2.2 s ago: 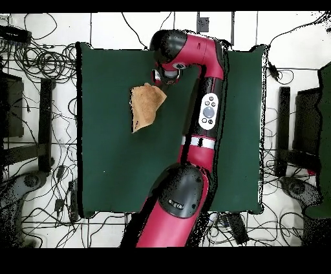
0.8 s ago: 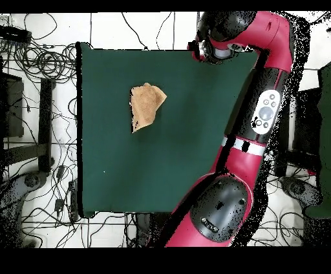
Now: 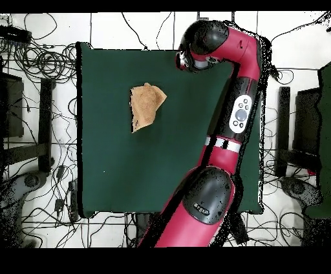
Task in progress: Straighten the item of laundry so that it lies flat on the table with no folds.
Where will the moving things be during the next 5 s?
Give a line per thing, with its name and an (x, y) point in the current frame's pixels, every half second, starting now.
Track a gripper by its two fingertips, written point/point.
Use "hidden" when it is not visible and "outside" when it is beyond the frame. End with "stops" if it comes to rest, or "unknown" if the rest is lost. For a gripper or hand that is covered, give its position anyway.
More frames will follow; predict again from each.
gripper: (184, 70)/(184, 70) (170, 78)/(170, 78) (162, 80)/(162, 80) (159, 84)/(159, 84) (161, 83)/(161, 83) (161, 82)/(168, 80) (166, 86)/(176, 84) (168, 90)/(177, 88) (165, 88)/(174, 86) (164, 86)/(173, 85) (163, 91)/(173, 90)

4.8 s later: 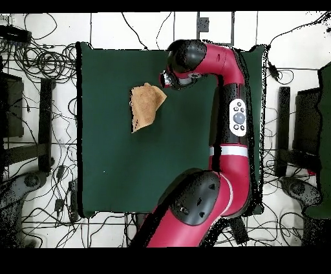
gripper: (163, 93)/(172, 91) (160, 93)/(170, 92) (160, 93)/(169, 92) (158, 94)/(167, 93) (158, 96)/(167, 95) (158, 97)/(167, 95) (158, 95)/(168, 93) (161, 95)/(168, 93) (164, 93)/(164, 93) (165, 93)/(165, 93) (172, 95)/(172, 95)

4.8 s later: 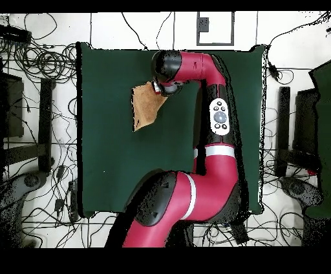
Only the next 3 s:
gripper: (165, 93)/(165, 93) (169, 96)/(169, 96) (184, 93)/(184, 93) (192, 87)/(192, 87) (190, 82)/(190, 82) (180, 86)/(180, 86) (170, 92)/(179, 91)

